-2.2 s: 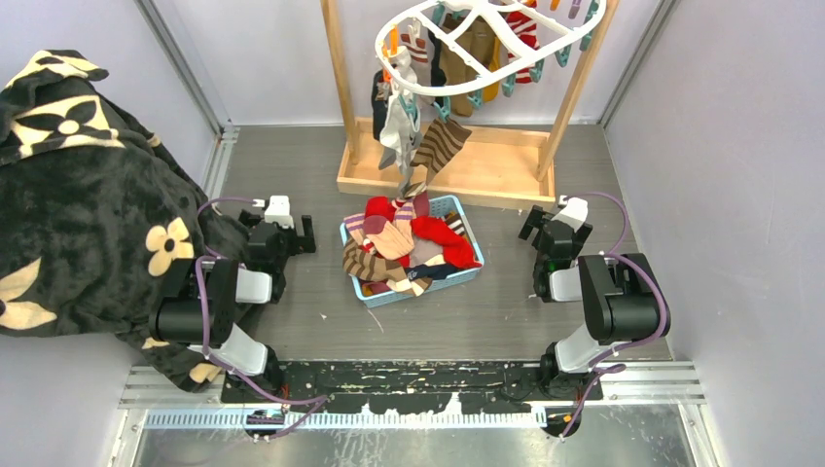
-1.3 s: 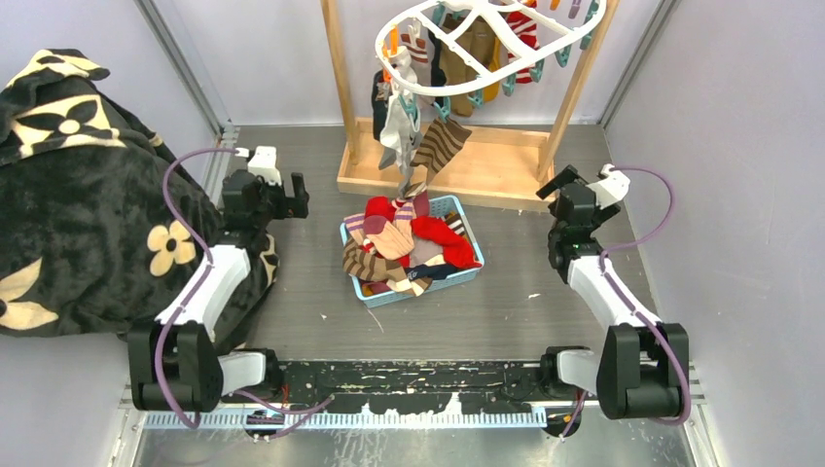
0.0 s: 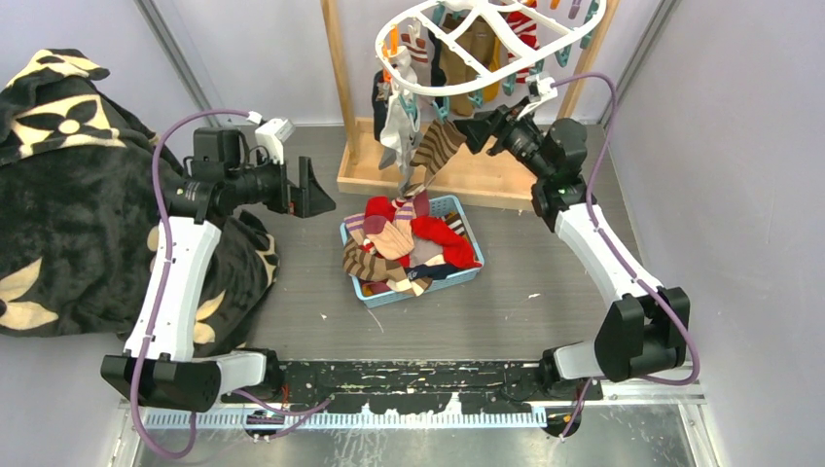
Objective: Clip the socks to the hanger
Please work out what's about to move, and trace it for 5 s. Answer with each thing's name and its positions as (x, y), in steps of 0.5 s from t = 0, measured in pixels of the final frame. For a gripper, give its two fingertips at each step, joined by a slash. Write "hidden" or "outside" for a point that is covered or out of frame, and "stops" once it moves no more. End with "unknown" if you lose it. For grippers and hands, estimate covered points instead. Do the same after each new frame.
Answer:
robot's left gripper: (306, 197)/(335, 204) (314, 201)/(342, 207) (317, 202)/(344, 209) (320, 203)/(347, 211) (321, 201)/(348, 211) (320, 203)/(347, 214) (315, 203)/(343, 216) (310, 196)/(340, 206) (316, 184)/(347, 188) stops
robot's right gripper: (455, 121)/(474, 114) (463, 116)/(483, 107) (461, 114)/(484, 97) (466, 112)/(482, 98) (467, 101)/(476, 92) (478, 99)/(480, 96) (453, 111)/(456, 108) (419, 123)/(419, 123) (429, 125)/(447, 115) (436, 115)/(449, 104) (437, 99)/(443, 89)

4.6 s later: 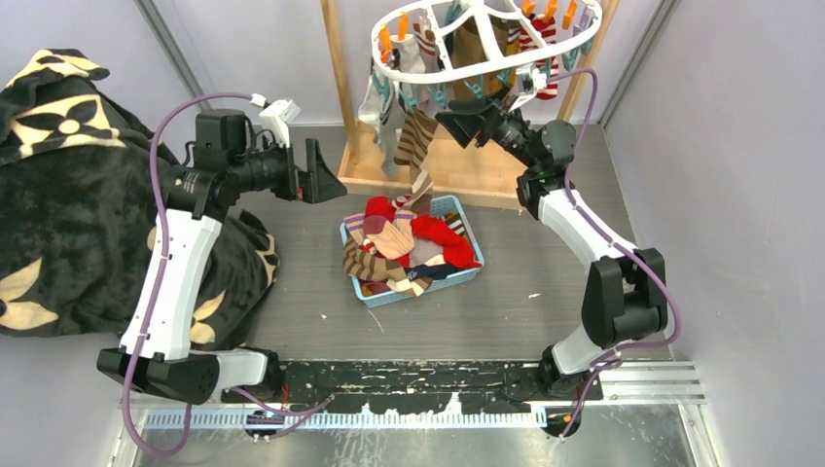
robot's right gripper: (436, 114)/(447, 103) (438, 98)/(442, 89) (438, 125)/(446, 118) (452, 96)/(458, 83) (450, 95)/(453, 84) (446, 95)/(447, 86) (444, 107)/(446, 102) (461, 104)/(465, 94) stops

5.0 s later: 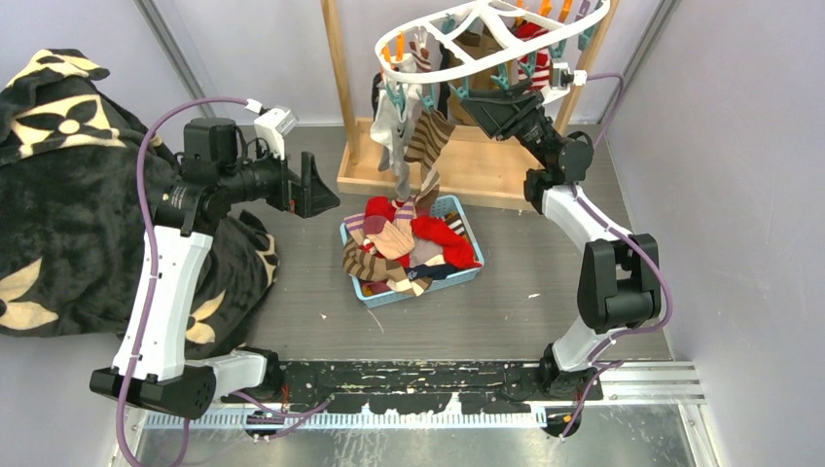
robot's left gripper: (308, 186)/(339, 200) (306, 186)/(338, 200) (305, 185)/(337, 199) (305, 186)/(337, 200) (303, 186)/(335, 201) (303, 187)/(335, 202) (303, 186)/(335, 201) (332, 134)/(365, 144) (382, 98)/(417, 104) (396, 86)/(429, 87) (405, 87)/(433, 86)
robot's right gripper: (461, 99)/(462, 91) (460, 100)/(460, 95) (451, 108)/(455, 97) (427, 112)/(436, 99) (428, 100)/(435, 88) (430, 96)/(432, 91) (421, 102)/(422, 99) (406, 102)/(409, 100) (399, 100)/(403, 97) stops

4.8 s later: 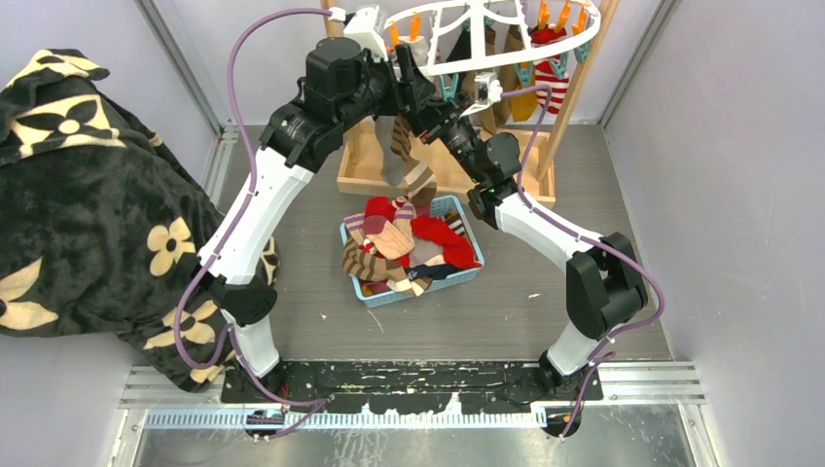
robot's left gripper: (403, 87)/(432, 86) (406, 85)/(430, 83) (413, 84)/(429, 82) (411, 81)/(423, 80) (410, 82)/(420, 81) (406, 77)/(416, 78) (403, 72)/(414, 74) stops
robot's right gripper: (396, 98)/(400, 96) (396, 99)/(400, 97) (395, 97)/(399, 95) (380, 108)/(396, 98) (410, 150)/(433, 136) (423, 202)/(445, 190) (391, 232)/(413, 216) (405, 204)/(424, 200) (401, 190)/(417, 193) (404, 203)/(421, 206) (412, 196)/(412, 196)

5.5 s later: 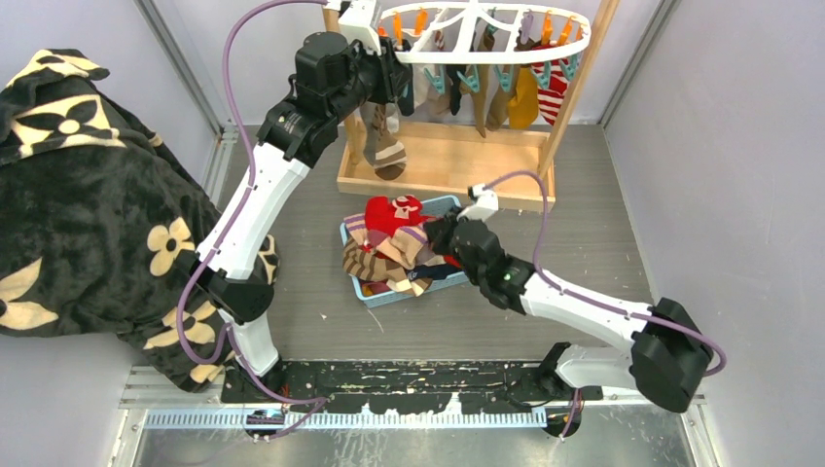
beige sock with maroon and purple stripes: (405, 243) (412, 249) (412, 249) (412, 249) (412, 249) (412, 248) (413, 248) (419, 237) (428, 216) (419, 189) (411, 165)
robot's right gripper: (428, 223)/(428, 223) (440, 246)/(458, 253) (459, 234)/(473, 244) (455, 241)/(471, 248) (450, 246)/(464, 251) (452, 245)/(463, 250) (448, 244)/(454, 247) (455, 235)/(456, 235) (442, 176)/(443, 175) (416, 134)/(417, 133) (408, 125)/(410, 124)

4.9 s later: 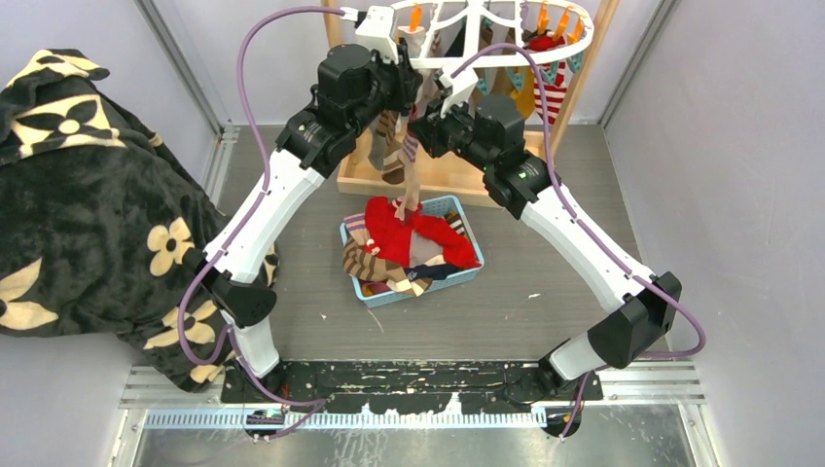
beige sock with maroon and purple stripes: (411, 165) (412, 163) (412, 160) (412, 158) (409, 155) (414, 145) (413, 144) (414, 146) (416, 147) (421, 147) (425, 147)
robot's left gripper: (409, 75)/(420, 77) (409, 75)/(420, 77) (409, 75)/(419, 77) (409, 75)/(420, 77) (409, 75)/(420, 77) (393, 67)/(425, 72) (396, 72)/(420, 77) (385, 69)/(413, 74) (383, 72)/(415, 78) (385, 78)/(416, 84) (386, 80)/(418, 86)
robot's right gripper: (409, 125)/(411, 124) (409, 122)/(410, 121) (410, 120)/(411, 119) (409, 116)/(411, 115) (407, 108)/(408, 107) (403, 114)/(412, 108) (409, 130)/(434, 116) (436, 121)/(460, 113) (436, 103)/(457, 97) (442, 88)/(456, 84) (437, 94)/(444, 92)

